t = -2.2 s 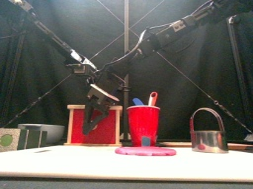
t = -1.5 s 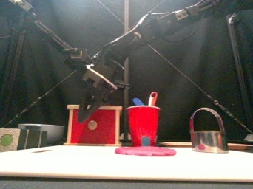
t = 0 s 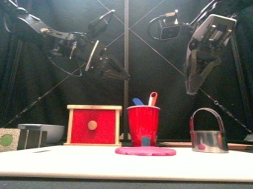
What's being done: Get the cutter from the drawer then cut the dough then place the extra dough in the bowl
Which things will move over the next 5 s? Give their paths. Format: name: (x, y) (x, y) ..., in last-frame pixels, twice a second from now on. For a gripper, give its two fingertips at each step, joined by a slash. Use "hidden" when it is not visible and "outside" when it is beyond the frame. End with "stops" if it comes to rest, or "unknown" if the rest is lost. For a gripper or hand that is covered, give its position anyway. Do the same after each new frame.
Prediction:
round metal cutter with handle: (209, 135) (208, 134) (207, 132) (191, 119) (155, 115) (142, 125) (144, 128) (146, 125) (144, 127) (143, 131) (143, 131)
left gripper: (129, 79)/(129, 76) (128, 80)/(127, 81) (128, 81)/(126, 86) (124, 89)/(121, 95) (109, 97)/(106, 103) (99, 97)/(96, 104) (96, 97)/(94, 103) (96, 97)/(94, 104) (95, 100)/(93, 105) (94, 103)/(92, 107) (97, 100)/(95, 105)
right gripper: (193, 94)/(188, 93) (196, 104)/(193, 103) (200, 113)/(198, 112) (188, 107)/(186, 106) (153, 103)/(152, 102) (141, 112)/(140, 111) (143, 115)/(142, 113) (144, 112)/(143, 111) (141, 114)/(140, 113) (142, 119)/(141, 117) (140, 113)/(140, 113)

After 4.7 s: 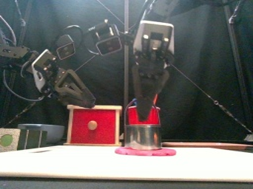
left gripper: (94, 103)/(92, 107) (98, 98)/(96, 104) (115, 88)/(113, 96) (126, 80)/(124, 89) (127, 83)/(124, 91) (124, 94)/(121, 99) (121, 103)/(119, 106) (124, 109)/(122, 112) (127, 112)/(124, 115) (130, 114)/(127, 117) (133, 116)/(130, 119)
right gripper: (143, 121)/(142, 118) (138, 109)/(139, 110) (150, 78)/(148, 77) (164, 82)/(161, 80) (166, 97)/(162, 97) (158, 100)/(154, 107) (153, 104)/(148, 115) (158, 111)/(155, 117) (157, 112)/(154, 118) (154, 112)/(151, 120) (151, 111)/(148, 121)

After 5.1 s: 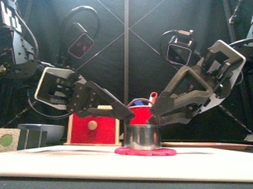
left gripper: (134, 116)/(131, 119) (134, 116)/(131, 119) (134, 117)/(131, 120) (133, 119)/(131, 122) (133, 120)/(130, 123) (134, 121)/(131, 124) (133, 122)/(131, 124) (132, 123)/(130, 125) stops
right gripper: (151, 111)/(147, 122) (150, 115)/(147, 122) (149, 119)/(147, 123) (148, 121)/(146, 124) (148, 123)/(147, 125) (149, 124)/(147, 126) (148, 124)/(146, 126) stops

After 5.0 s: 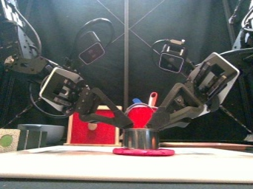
round metal cutter with handle: (141, 134) (141, 134) (140, 134) (139, 133) (139, 133) (139, 133) (138, 133) (138, 133) (138, 133) (139, 133) (139, 124)
left gripper: (133, 124)/(130, 127) (133, 124)/(130, 127) (133, 125)/(130, 127) (131, 127)/(128, 129) (126, 129)/(124, 131) (122, 132)/(120, 134) (121, 136)/(120, 138) (121, 141)/(119, 143) (121, 143)/(119, 145) (121, 143)/(120, 145) (123, 144)/(121, 146)
right gripper: (147, 125)/(146, 127) (147, 125)/(146, 127) (145, 125)/(144, 127) (143, 124)/(142, 126) (142, 122)/(141, 124) (141, 120)/(140, 121) (139, 118)/(137, 118) (137, 119)/(135, 119) (134, 117)/(133, 117) (132, 114)/(131, 114) (133, 105)/(131, 105)

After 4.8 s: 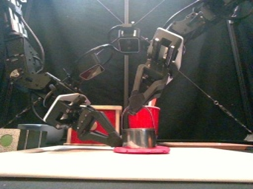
round metal cutter with handle: (139, 133) (139, 112) (140, 98) (141, 110) (140, 119) (139, 128) (137, 127) (138, 130) (138, 132) stops
left gripper: (122, 144)/(121, 145) (124, 145)/(122, 146) (125, 145)/(123, 147) (122, 144)/(121, 146) (123, 137)/(121, 139) (123, 132)/(121, 134) (119, 135)/(117, 137) (119, 135)/(118, 137) (119, 135)/(118, 137) (119, 135)/(118, 137) (120, 133)/(118, 135)
right gripper: (131, 113)/(130, 112) (134, 94)/(133, 94) (137, 81)/(135, 81) (137, 91)/(135, 91) (135, 98)/(133, 98) (133, 105)/(132, 105) (131, 105)/(130, 105) (133, 109)/(131, 109) (129, 111)/(128, 111) (129, 113)/(127, 112) (133, 115)/(131, 114)

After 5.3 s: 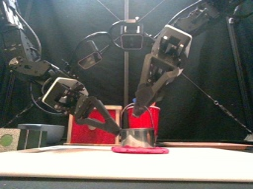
left gripper: (120, 132)/(118, 134) (119, 97)/(117, 100) (124, 94)/(122, 102) (136, 116)/(132, 120) (132, 119)/(129, 123) (128, 122)/(126, 125) (128, 124)/(125, 127) (128, 126)/(126, 128) stops
right gripper: (136, 116)/(134, 115) (149, 96)/(145, 94) (157, 80)/(150, 95) (150, 103)/(145, 114) (148, 112)/(145, 119) (146, 120)/(144, 123) (145, 123)/(143, 125) (144, 126)/(142, 127) (145, 127)/(143, 128) stops

